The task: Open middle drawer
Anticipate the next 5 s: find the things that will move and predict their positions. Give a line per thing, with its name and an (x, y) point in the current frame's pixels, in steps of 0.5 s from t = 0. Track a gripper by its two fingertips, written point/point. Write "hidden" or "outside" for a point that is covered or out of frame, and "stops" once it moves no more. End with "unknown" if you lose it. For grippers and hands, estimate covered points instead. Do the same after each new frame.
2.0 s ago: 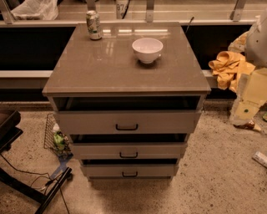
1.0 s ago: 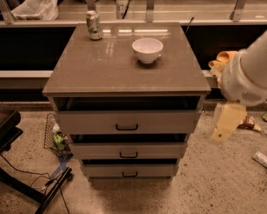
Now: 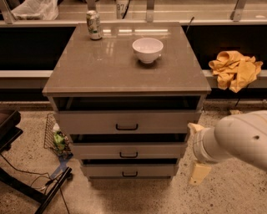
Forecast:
robot gripper: (189, 125)/(193, 184) (185, 130)/(186, 187) (180, 134)/(180, 190) (174, 138)/(173, 191) (167, 140)/(165, 191) (157, 145)/(156, 193) (149, 155)/(150, 201) (147, 153)/(150, 198) (140, 152)/(144, 197) (134, 151)/(139, 195) (133, 149)/(136, 193)

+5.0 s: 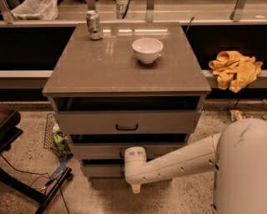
grey drawer with black handle: (128, 148) (128, 148) (128, 148) (128, 148) (128, 149) (128, 152) (128, 155) (128, 158) (128, 160) stops
robot gripper: (133, 149)/(136, 193) (132, 149)/(133, 193) (130, 149)/(130, 194) (128, 151)/(128, 186) (129, 155)/(129, 171) (130, 161)/(130, 165) (130, 168)/(130, 172) (130, 175)/(130, 178) (131, 180)/(131, 183) (131, 182)/(131, 185) (131, 182)/(131, 185)

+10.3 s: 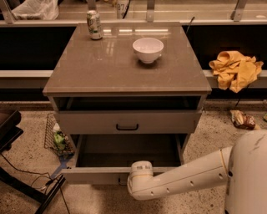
grey drawer with black handle: (128, 160) (128, 160) (128, 160) (128, 160) (128, 160) (128, 155) stops
robot gripper: (131, 182)/(131, 185) (131, 182)/(131, 185) (131, 182)/(131, 185) (132, 176)/(133, 194) (133, 169)/(134, 202) (133, 168)/(135, 201) (131, 167)/(131, 186) (122, 157)/(122, 166) (120, 155)/(120, 159) (127, 159)/(127, 163) (137, 160)/(137, 164)

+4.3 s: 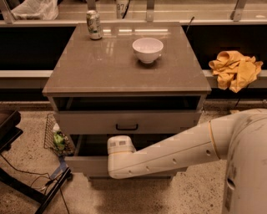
grey drawer with black handle: (128, 154) (128, 154) (128, 154) (128, 154) (128, 154) (128, 154) (128, 157) (128, 161) (127, 166) (127, 171) (127, 175)
robot gripper: (123, 158)/(123, 162) (134, 160)/(134, 164) (137, 158)/(137, 162) (137, 155)/(137, 159) (136, 148)/(136, 152) (137, 146)/(137, 150) (139, 149)/(139, 154) (143, 158)/(143, 162) (146, 168)/(146, 172) (149, 179)/(149, 184) (152, 190)/(152, 195)

